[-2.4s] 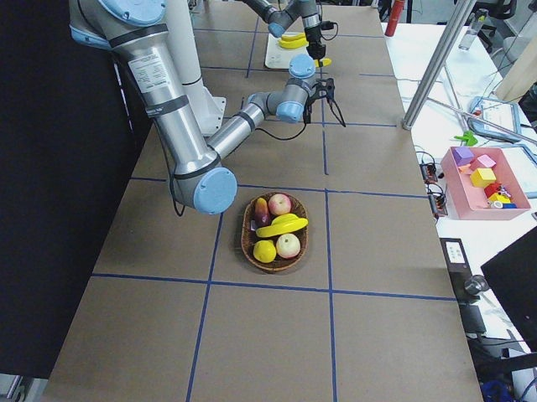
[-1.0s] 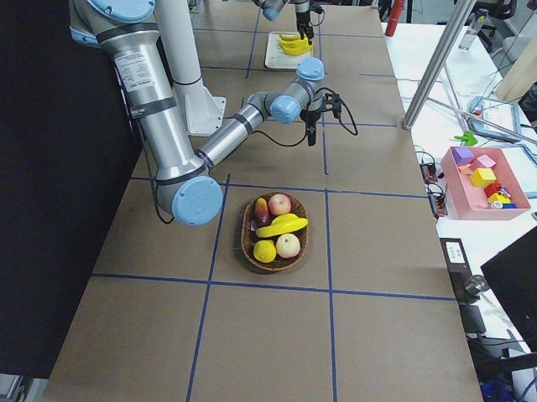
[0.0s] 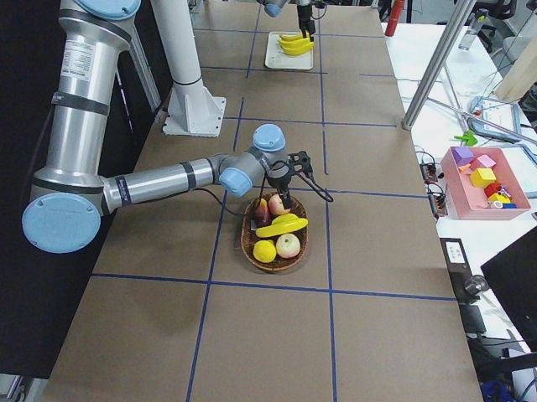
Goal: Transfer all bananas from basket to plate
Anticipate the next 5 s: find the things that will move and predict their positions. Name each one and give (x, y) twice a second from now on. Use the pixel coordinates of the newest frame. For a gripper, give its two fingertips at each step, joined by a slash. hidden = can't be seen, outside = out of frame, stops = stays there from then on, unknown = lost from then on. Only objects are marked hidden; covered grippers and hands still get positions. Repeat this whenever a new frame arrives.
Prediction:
yellow banana: (282, 228) (282, 228) (282, 228) (282, 227) (282, 224) (282, 221) (290, 206) (302, 187) (306, 157) (311, 127) (312, 103)
robot's left gripper: (304, 38)/(311, 41) (303, 39)/(310, 42) (303, 39)/(310, 42) (303, 39)/(310, 42) (303, 39)/(310, 42) (303, 39)/(310, 42) (303, 40)/(309, 43) (303, 41)/(309, 44) (304, 43)/(309, 45) (310, 48)/(313, 47) (311, 58)/(313, 55)
robot's right gripper: (282, 184)/(288, 205) (278, 203)/(285, 226) (277, 211)/(284, 233) (278, 211)/(284, 234) (279, 215)/(283, 229) (279, 217)/(282, 227) (282, 207)/(284, 217) (299, 181)/(302, 191) (314, 147)/(316, 157) (316, 120)/(318, 129) (309, 96)/(309, 105)

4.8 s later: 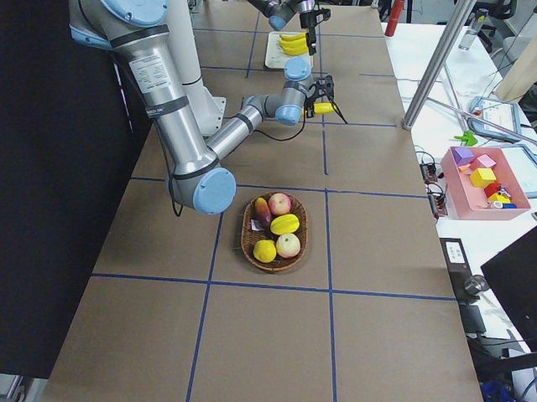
yellow banana: (313, 110) (310, 95) (306, 80) (306, 75) (306, 74) (307, 72) (308, 71) (310, 62) (310, 54) (303, 54) (297, 54)
robot's left gripper: (311, 55)/(313, 53) (311, 63)/(315, 58) (310, 71)/(316, 66) (310, 74)/(315, 70) (311, 75)/(314, 73) (311, 75)/(314, 73) (313, 74)/(315, 73) (318, 65)/(322, 65) (315, 54)/(319, 55) (306, 48)/(310, 51) (302, 45)/(308, 50)
robot's right gripper: (312, 105)/(313, 114) (305, 85)/(305, 93) (302, 73)/(303, 82) (302, 70)/(302, 79) (302, 68)/(302, 77) (302, 62)/(302, 75) (302, 58)/(302, 78) (309, 75)/(308, 95) (315, 100)/(314, 119) (317, 113)/(318, 132) (318, 114)/(319, 133)

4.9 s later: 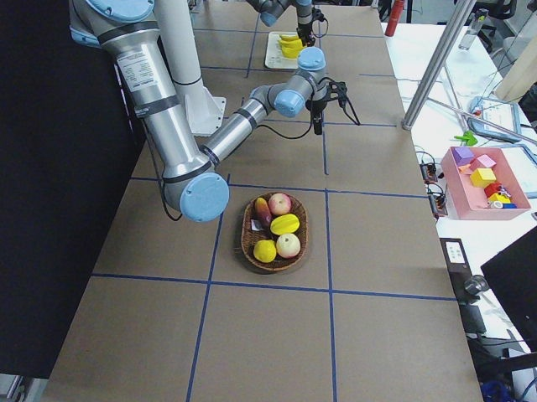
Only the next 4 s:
robot's left gripper: (303, 46)/(307, 50) (300, 40)/(307, 50) (303, 25)/(305, 35) outside/(307, 10) outside outside stops
robot's right gripper: (318, 114)/(319, 133) (320, 116)/(321, 135) (322, 138)/(326, 157) (325, 187)/(335, 208) (327, 240)/(339, 267) (325, 249)/(333, 278) stops

